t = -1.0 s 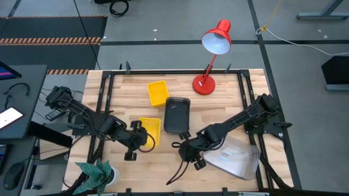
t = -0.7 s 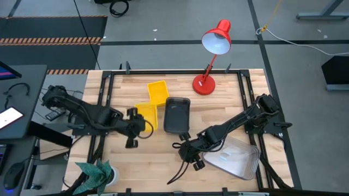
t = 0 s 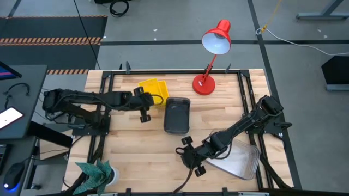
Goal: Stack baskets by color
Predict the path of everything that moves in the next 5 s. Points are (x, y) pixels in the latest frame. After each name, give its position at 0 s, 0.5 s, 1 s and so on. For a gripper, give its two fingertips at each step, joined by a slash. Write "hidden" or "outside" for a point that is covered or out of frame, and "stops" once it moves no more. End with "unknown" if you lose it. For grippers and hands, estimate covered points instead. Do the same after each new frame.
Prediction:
robot's left gripper: (152, 105)/(152, 105) (157, 100)/(157, 100) (156, 102)/(156, 102) (155, 102)/(156, 106) (152, 97)/(154, 104) (157, 108)/(158, 114) (154, 114)/(155, 118) (143, 113)/(142, 118) (135, 117)/(135, 121) (134, 120)/(133, 125) (134, 122)/(133, 124)
robot's right gripper: (185, 163)/(182, 157) (185, 162)/(182, 155) (184, 162)/(182, 155) (184, 161)/(182, 155) (185, 154)/(183, 147) (193, 134)/(192, 127) (206, 116)/(206, 110) (210, 107)/(211, 100) (215, 98)/(215, 93) (216, 97)/(217, 95) (220, 97)/(221, 95)

